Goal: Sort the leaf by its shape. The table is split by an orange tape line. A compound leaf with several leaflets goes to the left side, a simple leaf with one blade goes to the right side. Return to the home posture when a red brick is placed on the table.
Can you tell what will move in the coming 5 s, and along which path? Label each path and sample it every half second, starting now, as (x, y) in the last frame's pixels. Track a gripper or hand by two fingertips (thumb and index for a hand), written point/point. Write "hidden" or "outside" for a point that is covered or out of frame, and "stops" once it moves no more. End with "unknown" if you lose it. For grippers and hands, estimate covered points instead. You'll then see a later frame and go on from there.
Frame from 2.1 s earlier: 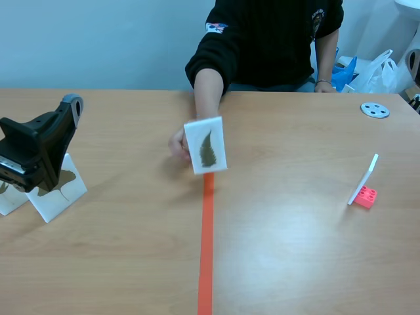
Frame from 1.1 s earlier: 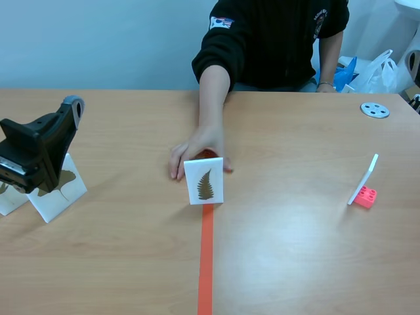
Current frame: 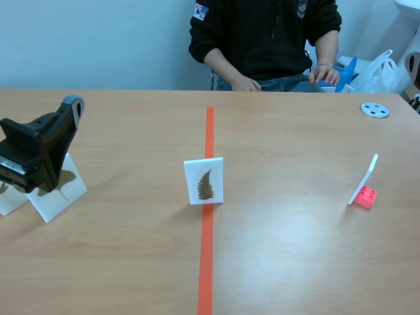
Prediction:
fern leaf card on yellow brick: (204, 181) (204, 181) (204, 181) (204, 181) (204, 181) (204, 181) (204, 181) (207, 178) (237, 156) (319, 148) (363, 148)
white card on pink brick: (364, 185) (364, 185) (364, 185) (364, 185) (364, 185) (364, 185) (364, 185) (364, 185) (364, 185) (364, 185) (376, 182)
hand on the right: (311, 79)/(316, 82) (302, 89)/(318, 91) (300, 86)/(308, 91) stops
robot's left gripper: outside/(73, 99) outside/(73, 99) outside/(73, 99) outside/(73, 99) outside/(73, 99) outside/(63, 96) outside/(63, 95) outside/(63, 95) outside/(62, 95) outside/(63, 96) outside/(65, 97)
robot's right gripper: (415, 54)/outside (382, 73)/outside (292, 136)/(330, 111) (228, 183)/(256, 152) (210, 171)/(238, 144) (175, 189)/(206, 162) (189, 193)/(210, 177) (209, 179)/(211, 178) (224, 161)/(227, 159) (322, 152)/(325, 151) (362, 152)/(365, 152)

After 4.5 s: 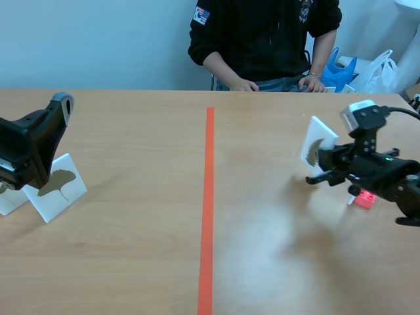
fern leaf card on yellow brick: (319, 148) (363, 148) (341, 165) stops
white card on pink brick: (364, 185) (376, 182) (375, 182) (377, 181) (379, 181) stops
hand on the left: (258, 88)/(252, 93) (258, 88)/(252, 93) (258, 88)/(252, 93) (241, 76)/(235, 82) (224, 64)/(218, 72) (207, 53)/(201, 62) (230, 51)/(232, 55) (253, 49)/(262, 49) (259, 55)/(269, 54) (239, 73)/(241, 76) (219, 91)/(213, 99)
hand on the right: (301, 87)/(307, 91) (301, 87)/(307, 91) (301, 87)/(307, 91) (301, 87)/(307, 91) (301, 87)/(307, 91) (301, 87)/(307, 91) (301, 87)/(307, 91) (301, 87)/(307, 91) (303, 87)/(310, 92) (310, 88)/(316, 93) (316, 88)/(322, 94)
robot's right gripper: (322, 152)/(325, 151) (362, 152)/(365, 152) (349, 154)/(357, 154) (339, 161)/(361, 162) (376, 123)/(413, 121) outside outside outside outside outside outside

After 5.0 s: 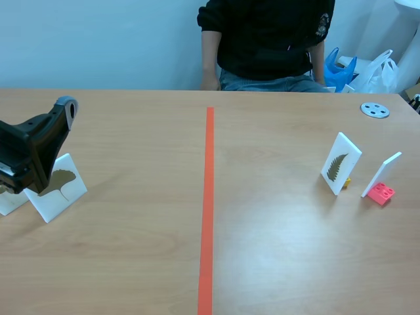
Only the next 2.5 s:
red and green brick flower: hidden hidden (304, 49) (230, 102) (205, 175) (207, 194)
hand on the left: (219, 91)/(213, 99) (224, 73)/(228, 84) (299, 45)/(310, 61) (248, 94)/(215, 109) (236, 168)/(186, 187) (242, 188)/(186, 209)
hand on the right: (316, 88)/(322, 94) (316, 87)/(322, 93) (312, 41)/(312, 60) (304, 82)/(324, 87) (306, 91)/(321, 95) (307, 91)/(319, 95)

